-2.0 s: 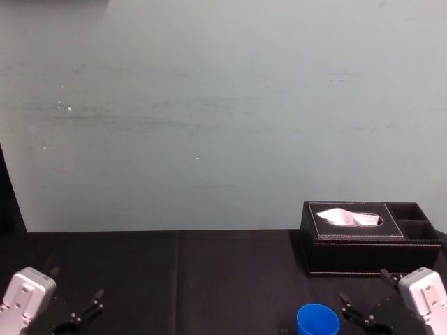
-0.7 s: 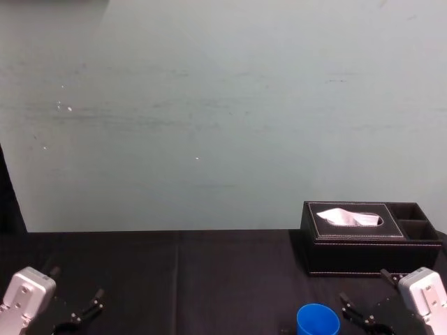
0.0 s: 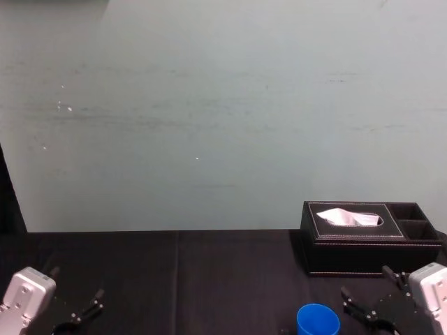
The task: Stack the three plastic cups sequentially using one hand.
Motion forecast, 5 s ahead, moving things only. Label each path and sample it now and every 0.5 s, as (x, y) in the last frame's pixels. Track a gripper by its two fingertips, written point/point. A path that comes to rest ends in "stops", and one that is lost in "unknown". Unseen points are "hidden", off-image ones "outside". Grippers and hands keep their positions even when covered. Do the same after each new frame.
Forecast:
right gripper: (343, 289)/(385, 268) (360, 295)/(404, 275) (354, 315)/(395, 300) (348, 334)/(386, 325) (334, 334)/(371, 326) (320, 334)/(356, 327) (311, 334)/(347, 326) (302, 334)/(338, 325) (304, 334)/(339, 322) (300, 334)/(335, 320) (295, 334)/(330, 319)

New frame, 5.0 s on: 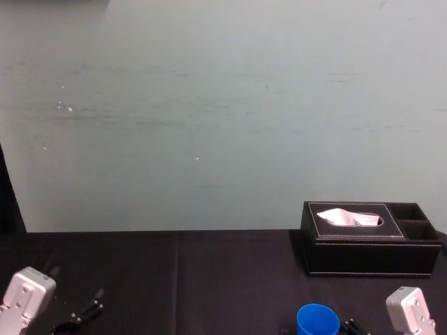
blue plastic cup: (318, 325) (318, 325) (317, 325) (319, 322) (328, 304) (325, 288) (310, 303) (297, 318) (289, 322) (281, 326) (275, 329)
right gripper: (295, 334)/(330, 319) (294, 334)/(329, 319) (298, 334)/(327, 322) (302, 332)/(328, 319) (314, 314)/(340, 295) (310, 299)/(338, 275) (295, 319)/(323, 286) (283, 334)/(309, 302) (275, 334)/(301, 310) (267, 334)/(292, 318) (261, 334)/(285, 323)

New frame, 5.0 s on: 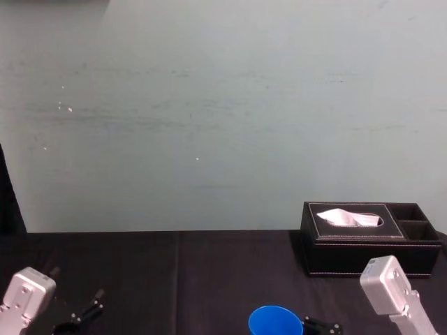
right gripper: (261, 334)/(285, 322) (261, 334)/(285, 326) (263, 334)/(287, 328) (263, 334)/(287, 330) (258, 334)/(289, 328) (256, 334)/(293, 318) (268, 334)/(309, 305) outside outside outside outside

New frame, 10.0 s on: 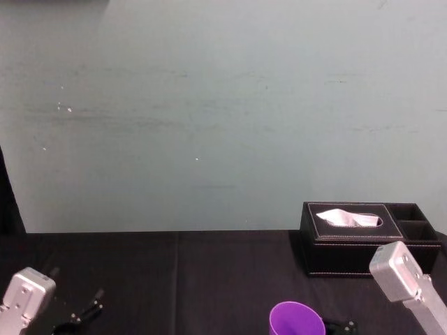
purple plastic cup: (295, 327) (290, 328) (284, 328) (280, 329) (278, 332) (277, 334) hidden hidden hidden hidden hidden
right gripper: (279, 334)/(304, 323) (273, 334)/(298, 323) (268, 334)/(291, 323) (264, 334)/(286, 324) (262, 334)/(284, 330) (262, 334)/(284, 334) (257, 334)/(284, 332) (249, 334)/(284, 322) (285, 311)/(325, 294) (312, 294)/(356, 273) (306, 300)/(349, 280)

